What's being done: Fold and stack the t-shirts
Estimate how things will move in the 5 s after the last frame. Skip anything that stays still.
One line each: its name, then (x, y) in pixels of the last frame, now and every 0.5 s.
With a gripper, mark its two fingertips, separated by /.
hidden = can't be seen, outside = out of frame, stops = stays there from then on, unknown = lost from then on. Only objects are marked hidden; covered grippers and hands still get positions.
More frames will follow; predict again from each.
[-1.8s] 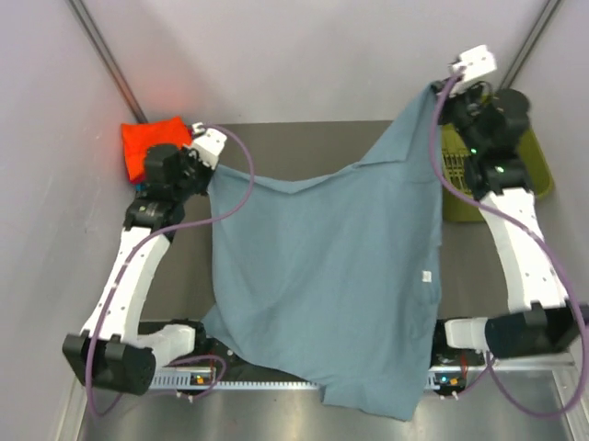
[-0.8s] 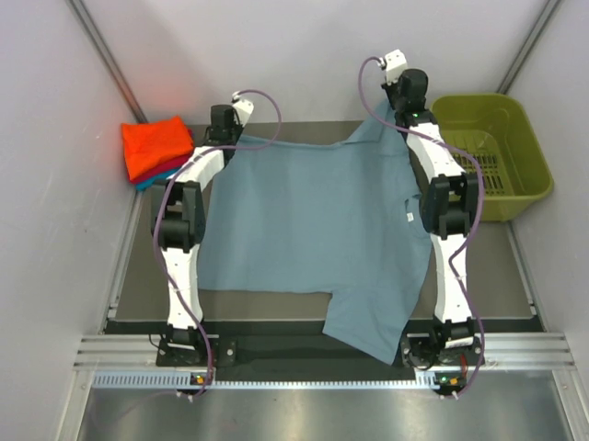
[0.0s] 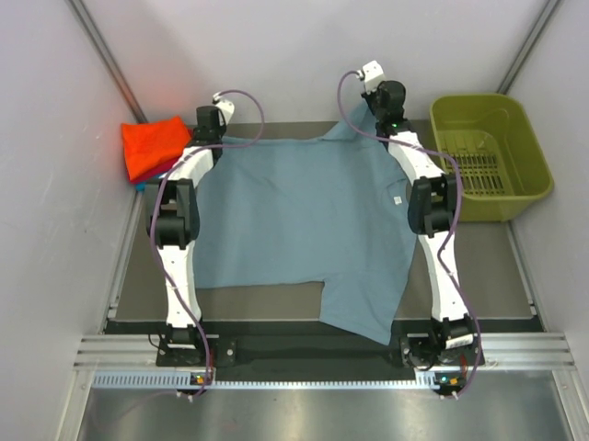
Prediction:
blue-grey t-shirt: (308, 219) (308, 219) (308, 222) (309, 228) (310, 236) (309, 242) stops
robot's left gripper: (203, 138)/(203, 138) (199, 141)/(199, 141) (199, 150)/(199, 150) (194, 158)/(194, 158) (196, 177)/(196, 177) (202, 191)/(202, 191) (204, 202)/(204, 202) (200, 196)/(207, 198) (235, 203)/(239, 204) (234, 211)/(238, 212) (233, 211)/(237, 212)
robot's right gripper: (378, 93)/(378, 93) (385, 95)/(385, 95) (388, 108)/(388, 108) (399, 116)/(399, 116) (398, 144)/(398, 144) (390, 167)/(390, 167) (385, 171)/(385, 171) (384, 180)/(384, 180) (383, 182)/(383, 182) (380, 179)/(401, 166) (348, 205)/(356, 196)

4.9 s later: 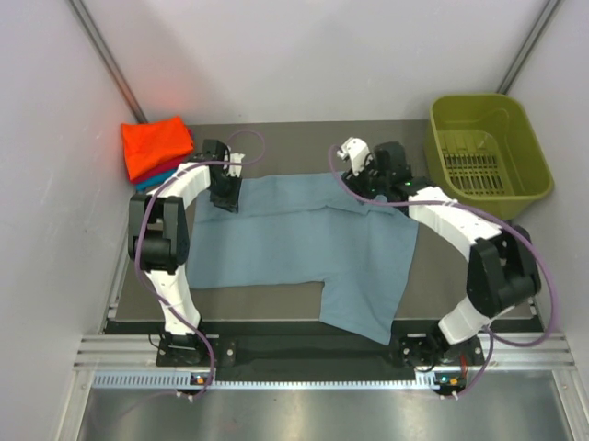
robot's right gripper: (352, 190)/(362, 179) (348, 207)/(355, 199) (352, 211)/(359, 203) (358, 209)/(358, 209) (357, 203)/(357, 203) (354, 213)/(358, 208) (354, 212)/(357, 208) (357, 209)/(357, 209) (355, 194)/(355, 193) (357, 216)/(361, 211) (357, 215)/(361, 210)

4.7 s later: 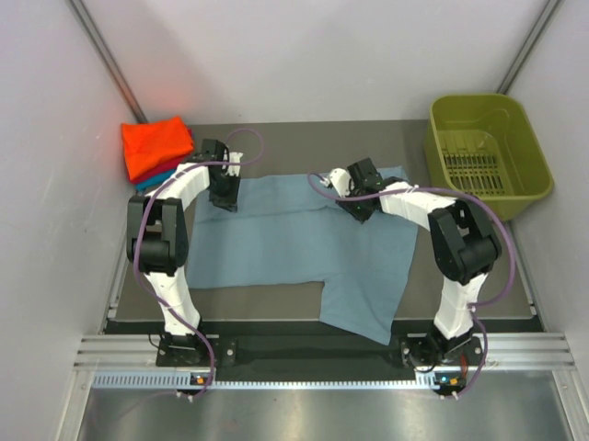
robot's right gripper: (357, 217)/(361, 212) (358, 213)/(361, 209) (360, 209)/(361, 207) (362, 206)/(362, 206) (354, 201)/(354, 201) (342, 207)/(349, 199) (397, 196)/(405, 193) (393, 209)/(400, 208) (398, 217)/(403, 216) (401, 218)/(401, 218) (401, 221)/(406, 220)

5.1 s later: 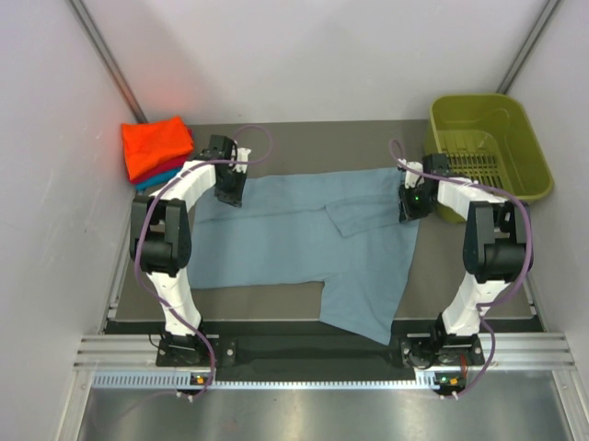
robot's right gripper: (402, 221)/(405, 220) (403, 218)/(403, 218) (399, 220)/(407, 219) (400, 217)/(403, 216) (398, 218)/(398, 218) (400, 211)/(400, 211) (395, 228)/(395, 228) (394, 238)/(394, 238) (390, 238)/(397, 237) (345, 226)/(348, 223) (344, 230)/(347, 226)

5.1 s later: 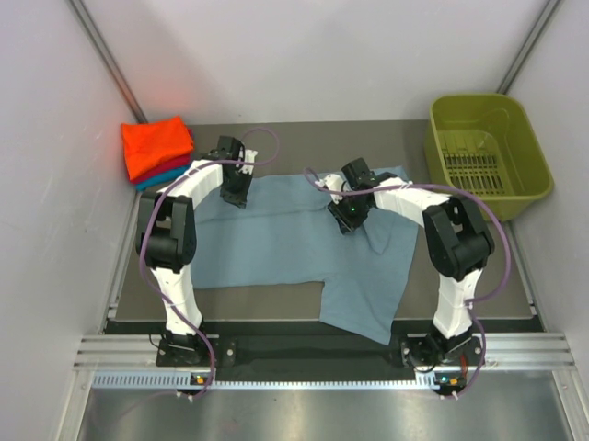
blue-grey t-shirt: (308, 243) (308, 243) (308, 243) (308, 243) (308, 243) (308, 245) (308, 245) (309, 241) (311, 233) (313, 213) (313, 207)
robot's left gripper: (242, 207)/(245, 207) (242, 207)/(245, 207) (243, 207)/(245, 207) (243, 207)/(245, 207) (243, 207)/(245, 207) (243, 207)/(246, 208) (242, 206)/(244, 207) (231, 197)/(234, 197) (228, 177)/(232, 177) (229, 157)/(237, 159) (217, 138)/(234, 139)
robot's right gripper: (343, 232)/(347, 227) (343, 231)/(343, 230) (340, 233)/(343, 230) (342, 234)/(345, 231) (343, 234)/(343, 234) (332, 234)/(332, 234) (345, 225)/(350, 221) (365, 200)/(373, 197) (376, 179)/(385, 178) (378, 165)/(388, 163) (380, 160)/(394, 156)

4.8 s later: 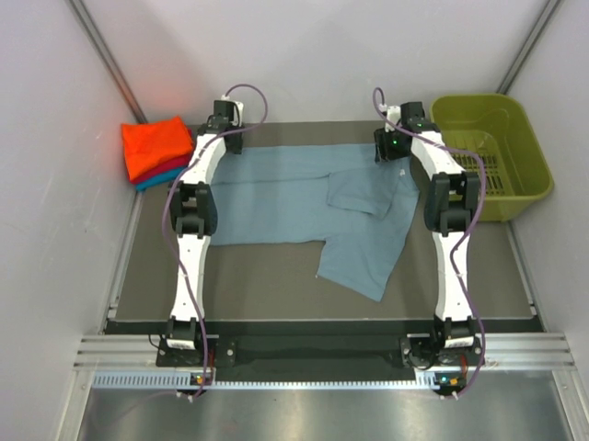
blue-grey t-shirt: (313, 207) (313, 207) (313, 207) (313, 207) (313, 206) (313, 206) (312, 205) (312, 204) (312, 203) (311, 198) (312, 186)
robot's left gripper: (224, 149)/(236, 151) (200, 135)/(219, 135) (214, 184)/(229, 184) (215, 190)/(230, 190) (214, 191)/(229, 190) (205, 210)/(219, 205) (201, 239)/(213, 229) (189, 243)/(199, 233) (198, 242)/(198, 242) (198, 220)/(198, 220) (209, 174)/(209, 174)
robot's right gripper: (378, 161)/(390, 158) (375, 185)/(387, 173) (373, 285)/(373, 271) (377, 301)/(375, 286) (378, 307)/(375, 292) (375, 290)/(375, 290) (375, 280)/(375, 280) (375, 279)/(375, 279) (376, 277)/(376, 277) (382, 220)/(382, 220) (385, 175)/(385, 175)

